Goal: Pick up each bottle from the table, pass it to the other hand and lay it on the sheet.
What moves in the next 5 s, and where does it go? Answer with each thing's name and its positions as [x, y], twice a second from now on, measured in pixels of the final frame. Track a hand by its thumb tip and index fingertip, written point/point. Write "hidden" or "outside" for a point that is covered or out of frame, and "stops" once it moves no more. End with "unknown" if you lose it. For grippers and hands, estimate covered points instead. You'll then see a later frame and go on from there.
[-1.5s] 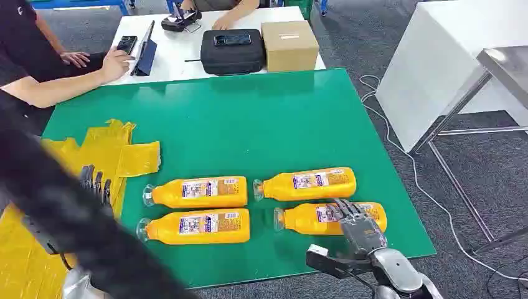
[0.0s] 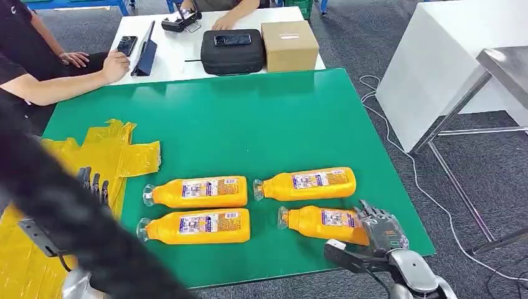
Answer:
orange detergent bottle: [332, 225] [317, 212] [302, 199] [289, 162] [279, 89] [237, 89] [193, 99] [146, 142] [130, 158] [127, 164] [126, 166]
left robot hand: [102, 211]/[106, 182] [104, 210]/[107, 181] [105, 210]/[108, 180] [107, 196]/[118, 173] [109, 164]/[139, 156] [135, 155]/[150, 144] [155, 148]/[156, 136] [146, 153]/[141, 142] [137, 161]/[131, 144] [134, 166]/[129, 138] [134, 167]/[132, 148]
right robot hand: [351, 244]/[355, 207] [340, 233]/[342, 193] [330, 223]/[330, 178] [319, 192]/[320, 146] [307, 132]/[313, 89] [264, 131]/[270, 95] [220, 137]/[227, 107] [181, 169]/[188, 138] [171, 186]/[173, 149] [167, 192]/[170, 153] [167, 194]/[169, 156]
human hand on the left: [116, 49]/[129, 58] [92, 69]/[101, 78] [69, 90]/[74, 98] [54, 102]/[58, 110] stops

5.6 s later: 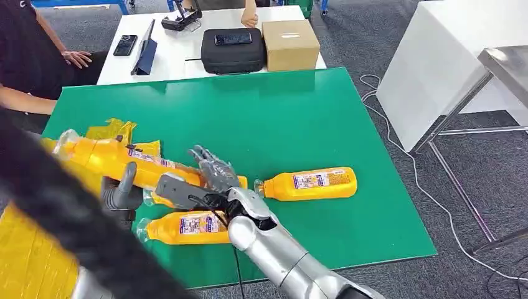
orange detergent bottle: [129, 164] [114, 163] [101, 157] [91, 132] [117, 172] [120, 187] [119, 187] [117, 187] [116, 187] [113, 182] [108, 152]
left robot hand: [132, 163]/[132, 147] [127, 160]/[118, 146] [120, 157]/[102, 138] [104, 150]/[77, 102] [139, 188]/[131, 148] [138, 203]/[133, 163] [122, 203]/[118, 159] [107, 202]/[103, 155] [72, 206]/[69, 175] [45, 221]/[26, 189] [39, 224]/[19, 191]
right robot hand: [172, 187]/[189, 151] [206, 168]/[213, 138] [234, 152]/[233, 127] [238, 150]/[238, 127] [230, 149]/[227, 128] [223, 153]/[221, 130] [217, 160]/[219, 133] [211, 167]/[217, 135] [198, 195]/[204, 146] [197, 220]/[197, 163] [199, 221]/[196, 172]
human hand on the left: [54, 102]/[59, 110] [55, 102]/[60, 109] [56, 102]/[60, 109] [56, 102]/[60, 109] [56, 102]/[60, 110] [54, 93]/[60, 101] [52, 77]/[60, 87] [49, 61]/[60, 72] [62, 100]/[75, 112] [79, 157]/[86, 173] [88, 140]/[89, 160]
human hand on the right: [68, 64]/[87, 66] [83, 45]/[97, 45] [98, 29]/[107, 28] [109, 24]/[120, 22] [102, 44]/[113, 42] [99, 58]/[110, 55] stops

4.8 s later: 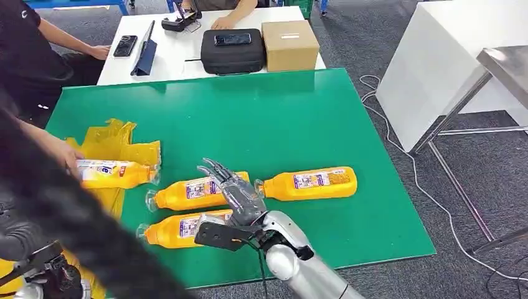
orange detergent bottle: [107, 174] [109, 119] [111, 63] stops
orange detergent bottle: [196, 229] [196, 229] [196, 229] [196, 229] [196, 229] [198, 228] [199, 226] [200, 222] [201, 225] [200, 224] [198, 211]
left robot hand: [37, 227]/[16, 197] [41, 219]/[23, 183] [45, 211]/[29, 169] [54, 202]/[51, 156] [60, 197]/[62, 150] [67, 194]/[67, 147] [74, 191]/[72, 145] [78, 194]/[78, 149] [69, 207]/[77, 166] [63, 215]/[70, 175] [64, 214]/[68, 174]
right robot hand: [203, 218]/[198, 168] [193, 224]/[193, 179] [182, 230]/[189, 190] [190, 239]/[198, 202] [198, 244]/[206, 206] [205, 244]/[211, 207] [210, 243]/[214, 208] [213, 240]/[219, 206] [217, 245]/[223, 212] [218, 245]/[223, 211] [219, 233]/[221, 198]
human hand on the left: [83, 156]/[81, 178] [94, 116]/[101, 135] [106, 76]/[121, 92] [88, 63]/[96, 73] [80, 57]/[85, 66] [81, 58]/[87, 66] [83, 59]/[90, 66] [84, 63]/[91, 70] [82, 61]/[88, 69] stops
human hand on the right: [101, 59]/[112, 55] [99, 57]/[110, 53] [97, 55]/[107, 52] [96, 50]/[106, 49] [95, 43]/[105, 44] [94, 40]/[104, 41] stops

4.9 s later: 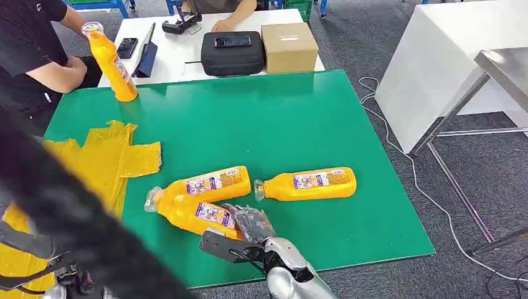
orange detergent bottle: [200, 218] [193, 181] [180, 136] [172, 118] [168, 127] [160, 144] [150, 158] [139, 170] [130, 179] stops
left robot hand: [63, 215]/[68, 175] [67, 209]/[71, 168] [82, 194]/[87, 154] [102, 165]/[109, 141] [116, 148]/[123, 139] [126, 153]/[137, 145] [129, 159]/[142, 149] [126, 166]/[141, 151] [124, 172]/[142, 155] [123, 171]/[140, 158] [124, 170]/[135, 156]
right robot hand: [219, 239]/[222, 205] [218, 208]/[218, 172] [210, 169]/[210, 133] [203, 153]/[204, 119] [198, 160]/[200, 126] [190, 174]/[193, 137] [182, 187]/[183, 148] [174, 200]/[173, 159] [167, 210]/[164, 167] stops
human hand on the left: [80, 59]/[87, 67] [76, 55]/[83, 63] [72, 50]/[77, 58] [69, 47]/[75, 56] stops

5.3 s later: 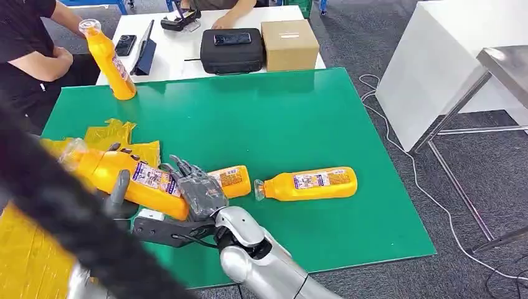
orange detergent bottle: [130, 179] [129, 178] [121, 179] [108, 174] [94, 164] [79, 154] [95, 179] [107, 199] [107, 199] [105, 197] [107, 193]
left robot hand: [125, 171]/[136, 157] [120, 170]/[132, 156] [114, 170]/[120, 157] [108, 169]/[104, 151] [104, 166]/[90, 141] [101, 164]/[76, 131] [116, 194]/[111, 158] [129, 219]/[139, 180] [130, 219]/[139, 179] [138, 215]/[138, 167] [142, 208]/[129, 169]
right robot hand: [163, 215]/[160, 164] [163, 199]/[169, 148] [188, 169]/[197, 121] [208, 157]/[215, 111] [214, 157]/[220, 115] [219, 158]/[225, 118] [222, 165]/[226, 125] [224, 171]/[227, 130] [222, 172]/[225, 131] [216, 172]/[218, 132] [213, 173]/[214, 133]
human hand on the left: [66, 49]/[72, 57] [67, 49]/[72, 57] [67, 51]/[73, 59] [65, 45]/[72, 54] [61, 35]/[69, 45] [56, 26]/[67, 36] [32, 14]/[43, 18] [16, 5]/[23, 3] [30, 10]/[23, 4] [34, 12]/[25, 7] [36, 15]/[28, 10]
human hand on the right: [91, 36]/[100, 39] [91, 37]/[100, 39] [91, 38]/[100, 40] [91, 40]/[100, 43] [92, 44]/[101, 46] [92, 48]/[102, 50] [52, 64]/[55, 72] [19, 79]/[15, 90] [14, 85]/[9, 92] [9, 88]/[4, 95] [7, 91]/[2, 97]

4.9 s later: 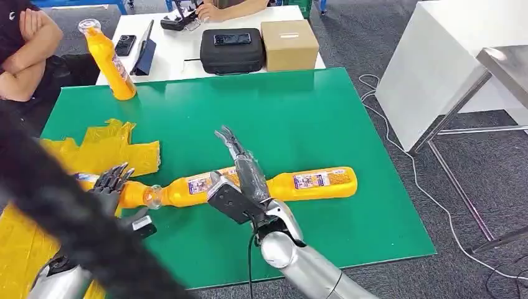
orange detergent bottle: [104, 191] [115, 197] [116, 196] [113, 194] [92, 186] [65, 154] [81, 89] [104, 79] stops
left robot hand: [146, 210]/[134, 169] [126, 198]/[114, 166] [105, 190]/[97, 164] [83, 198]/[75, 172] [58, 213]/[50, 178] [61, 213]/[57, 176] [67, 205]/[74, 169] [74, 199]/[78, 161] [79, 192]/[81, 154] [82, 188]/[83, 150] [82, 188]/[82, 151]
right robot hand: [214, 173]/[215, 132] [211, 174]/[212, 136] [210, 174]/[211, 137] [212, 175]/[214, 135] [253, 174]/[259, 131] [299, 181]/[309, 139] [309, 182]/[324, 140] [318, 183]/[327, 149] [320, 191]/[324, 157] [323, 195]/[323, 165] [323, 193]/[323, 166]
human hand on the left: [36, 15]/[28, 10] [26, 37]/[18, 38] [36, 88]/[35, 98] [88, 131]/[95, 140] [79, 157]/[68, 168] [56, 140]/[58, 156] [68, 94]/[100, 117] [94, 97]/[118, 108] [70, 100]/[82, 110] [57, 103]/[62, 111] [58, 104]/[63, 111]
human hand on the right: [7, 91]/[2, 97] [18, 66]/[11, 71] [47, 37]/[38, 42] [70, 55]/[62, 60] [66, 50]/[56, 54] [66, 53]/[57, 54] [68, 55]/[60, 57] [72, 56]/[65, 60] [74, 56]/[68, 61] [78, 57]/[72, 63] [79, 59]/[73, 64]

